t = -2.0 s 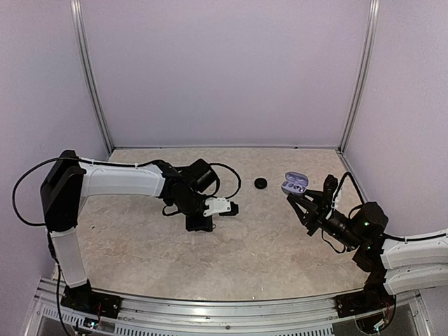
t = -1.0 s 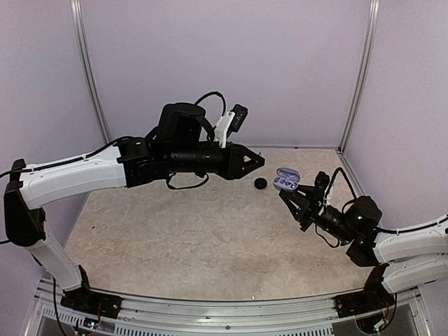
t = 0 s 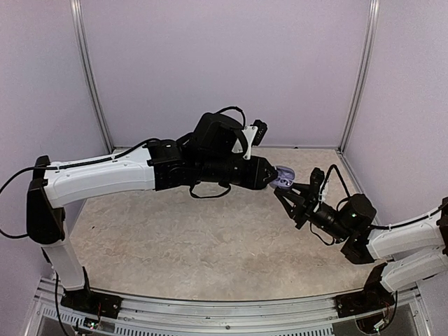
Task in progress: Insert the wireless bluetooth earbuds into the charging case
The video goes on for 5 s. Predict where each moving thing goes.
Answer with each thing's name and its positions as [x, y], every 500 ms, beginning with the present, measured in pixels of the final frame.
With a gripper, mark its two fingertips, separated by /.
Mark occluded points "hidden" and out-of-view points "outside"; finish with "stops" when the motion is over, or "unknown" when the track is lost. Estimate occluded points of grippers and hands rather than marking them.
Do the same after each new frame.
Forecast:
purple charging case: [282, 178] [281, 178] [281, 178] [283, 177] [284, 177] [287, 175] [286, 174] [284, 182] [279, 191] [276, 197] [274, 198]
small wireless earbud: [277, 175] [277, 178] hidden hidden hidden hidden [277, 176] [275, 183] [271, 193] [269, 200] [267, 201]
robot's left gripper: [269, 174]/[277, 175] [269, 176]/[278, 178] [269, 175]/[281, 178] [270, 174]/[284, 176] [270, 173]/[285, 175] [266, 172]/[284, 174] [267, 166]/[295, 178] [239, 137]/[255, 157] [255, 186]/[257, 202] [263, 194]/[264, 204] [264, 196]/[265, 203]
robot's right gripper: [276, 191]/[281, 184] [274, 192]/[279, 185] [274, 191]/[279, 185] [275, 190]/[280, 184] [276, 190]/[281, 184] [279, 187]/[283, 181] [279, 187]/[283, 181] [280, 192]/[283, 185] [275, 208]/[277, 199] [273, 212]/[274, 203] [271, 214]/[272, 205]

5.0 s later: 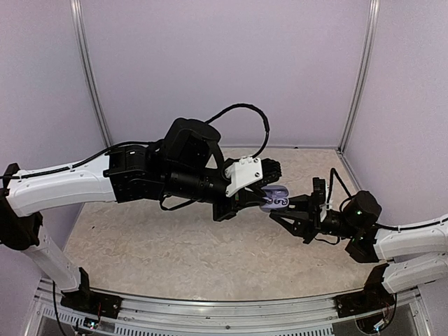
purple charging case: [274, 198] [272, 202] [269, 208] [266, 212] [267, 205] [266, 202] [264, 203] [263, 201] [275, 182] [289, 173] [282, 177]
small wireless earbud: [267, 201] [266, 206] [264, 211] [261, 216] [260, 209] [258, 207] [256, 206] hidden hidden hidden hidden
robot's left gripper: [265, 197]/[265, 203] [264, 203]/[264, 205] [262, 210]/[262, 211] [260, 215]/[260, 218] [251, 203]/[252, 219] [242, 176]/[247, 216] [255, 193]/[257, 236] [253, 198]/[256, 243] [212, 161]/[236, 190] [193, 157]/[219, 174] [171, 151]/[196, 164]
robot's right gripper: [271, 214]/[272, 205] [269, 219]/[270, 209] [267, 223]/[267, 213] [265, 228]/[265, 218] [266, 222]/[266, 212] [265, 219]/[265, 209] [263, 218]/[262, 208] [261, 217]/[260, 208] [275, 186]/[278, 184] [286, 175]/[290, 176] [279, 182]/[283, 185]

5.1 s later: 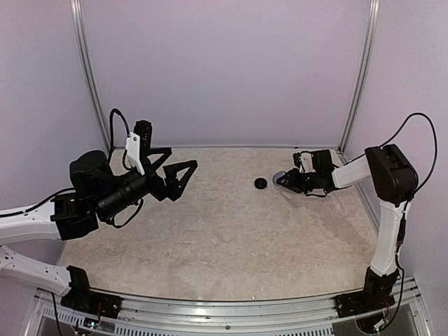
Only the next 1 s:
robot's left gripper: [170, 150]/[196, 163] [163, 148]/[188, 158] [171, 142]/[195, 144]
robot's right gripper: [279, 182]/[282, 184] [278, 182]/[287, 187] [286, 167]/[302, 171]

